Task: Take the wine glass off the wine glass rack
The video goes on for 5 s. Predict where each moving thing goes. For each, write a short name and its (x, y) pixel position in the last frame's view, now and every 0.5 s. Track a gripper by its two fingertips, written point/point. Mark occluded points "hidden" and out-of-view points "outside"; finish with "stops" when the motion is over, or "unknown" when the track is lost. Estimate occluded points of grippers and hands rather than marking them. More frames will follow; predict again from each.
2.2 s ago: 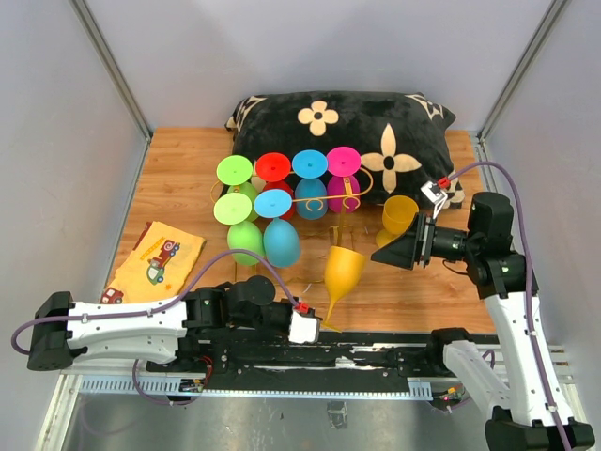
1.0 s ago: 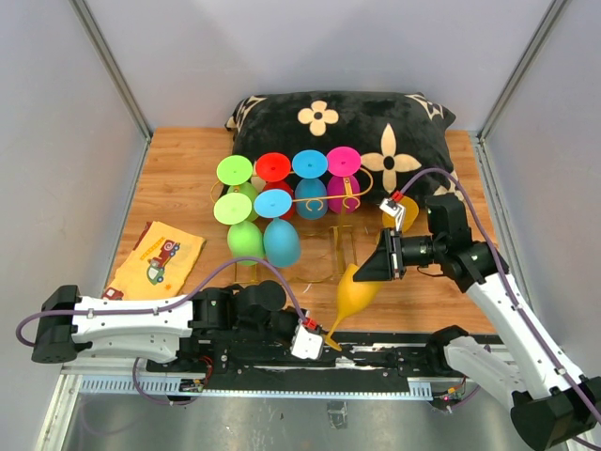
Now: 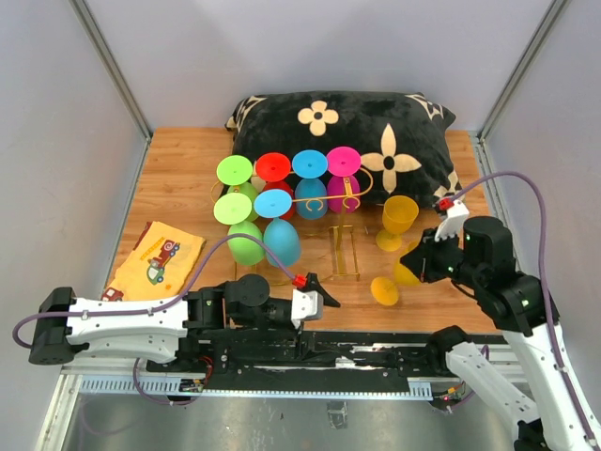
yellow wine glass: (404, 272) (444, 260) (441, 241) (434, 233) (433, 225) stops
robot's left gripper: (340, 308)/(340, 351) (347, 302)/(355, 335) (346, 306)/(354, 336) (339, 303)/(348, 333) (340, 305)/(351, 334) (340, 305)/(351, 334) (342, 303)/(354, 332) (349, 299)/(363, 329) (347, 254)/(363, 282) (273, 175)/(303, 190) (187, 171)/(230, 169)
robot's right gripper: (402, 259)/(403, 258) (436, 250)/(438, 250) (440, 227)/(441, 227) (432, 217)/(433, 218) (422, 210)/(424, 211) (420, 214)/(426, 215) (426, 207)/(436, 209) (406, 221)/(416, 222) (391, 244)/(398, 242) (343, 278)/(349, 272) (305, 246)/(315, 241)

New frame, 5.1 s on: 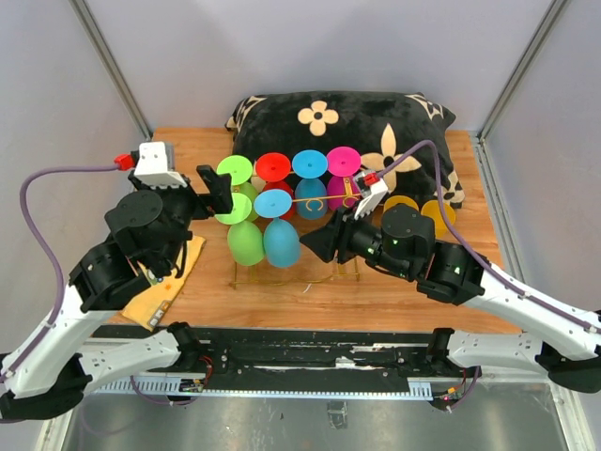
robot's left gripper: (185, 175)/(227, 172) (195, 186)/(232, 184) (202, 188)/(236, 190) (205, 189)/(237, 193) (205, 189)/(237, 193) (206, 190)/(237, 193) stops
robot's right gripper: (302, 236)/(313, 232) (295, 214)/(308, 215) (293, 209)/(305, 214) (289, 202)/(298, 207) (291, 202)/(296, 206) (289, 207)/(295, 212) (297, 210)/(305, 217) (288, 205)/(296, 212) (282, 203)/(290, 210) (284, 201)/(288, 205) (287, 200)/(288, 201)

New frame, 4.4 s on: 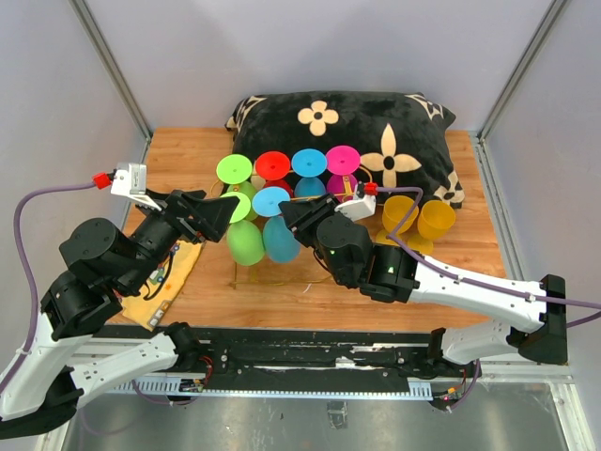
blue wine glass: (278, 225) (281, 225) (284, 217) (282, 221) (277, 229) (274, 242) (298, 249) (325, 254) (366, 248) (374, 250) (362, 262)
robot's left gripper: (207, 191)/(238, 194) (209, 191)/(240, 195) (211, 192)/(241, 195) (212, 192)/(243, 196) (222, 193)/(247, 202) (227, 194)/(249, 206) (251, 205)/(266, 226) (285, 228)/(289, 255) (343, 287)/(348, 316) (344, 304)/(359, 328) (336, 299)/(348, 316)
robot's right gripper: (284, 201)/(289, 206) (286, 200)/(288, 202) (293, 199)/(294, 200) (292, 204)/(292, 205) (294, 210)/(294, 211) (281, 225)/(281, 225) (303, 236)/(303, 235) (332, 254)/(332, 254) (366, 254)/(367, 253) (375, 246)/(376, 245) (371, 270)/(371, 269)

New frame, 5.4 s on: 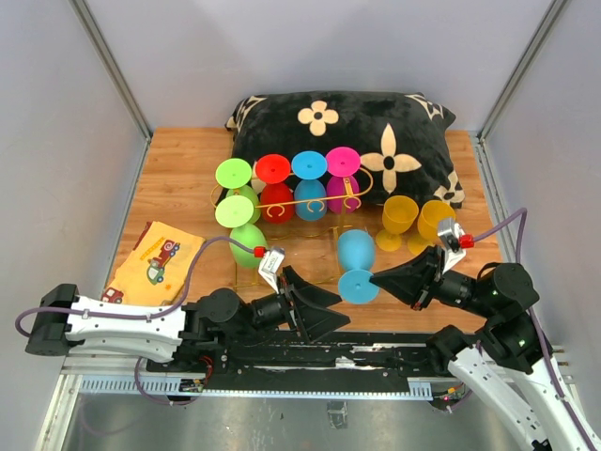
blue wine glass: (357, 266) (356, 269) (355, 273) (354, 276) (359, 283) (360, 298) (353, 300) (346, 295) (346, 295) (346, 303) (349, 303)
robot's left gripper: (342, 299)/(350, 317) (349, 302)/(357, 318) (358, 305)/(362, 313) (362, 309)/(362, 309) (362, 317)/(362, 318) (349, 351)/(349, 351) (330, 346)/(329, 346) (321, 339)/(321, 339) (323, 338)/(323, 339) (320, 342)/(320, 343) (317, 340)/(317, 340)
robot's right gripper: (371, 275)/(372, 274) (370, 280)/(370, 279) (369, 287)/(369, 285) (369, 287)/(369, 285) (379, 280)/(386, 260) (370, 252)/(389, 242) (374, 244)/(388, 241) (370, 259)/(376, 255) (362, 274)/(366, 268) (351, 289)/(353, 283) (351, 284)/(351, 283)

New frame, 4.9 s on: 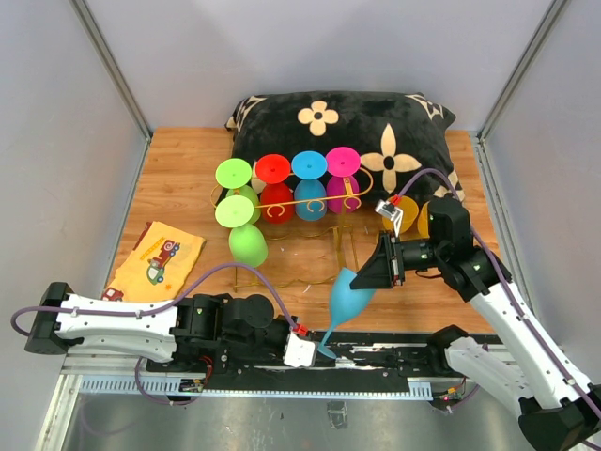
blue wine glass: (348, 303) (354, 297) (381, 277) (412, 270) (402, 263) (399, 256) (396, 249) stops
robot's left gripper: (317, 341)/(317, 341) (318, 316)/(315, 350) (319, 308)/(322, 350) (323, 296)/(337, 335) (321, 290)/(343, 320) (319, 291)/(341, 318) (317, 289)/(339, 316) (317, 289)/(339, 315) (334, 281)/(351, 315) (317, 223)/(345, 246) (230, 197)/(264, 200)
robot's right gripper: (351, 285)/(351, 283) (356, 282)/(356, 281) (383, 267)/(384, 267) (409, 259)/(410, 259) (395, 252)/(396, 252) (386, 244)/(388, 244) (381, 241)/(383, 240) (380, 245)/(395, 243) (390, 238)/(413, 235) (398, 246)/(421, 244) (390, 251)/(413, 249)

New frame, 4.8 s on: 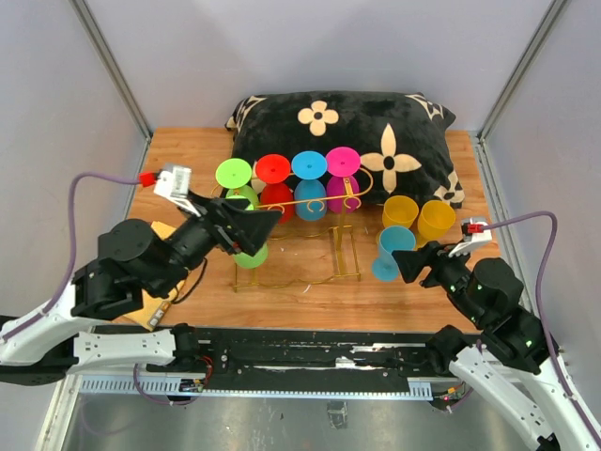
robot's left gripper: (253, 200)/(283, 209) (227, 189)/(266, 190) (187, 173)/(224, 164) (189, 208)/(219, 195) (205, 215)/(226, 205) (213, 210)/(223, 205) (215, 212)/(226, 206) (217, 214)/(228, 208) (221, 214)/(229, 210) (226, 212)/(228, 210) (229, 210)/(229, 210)

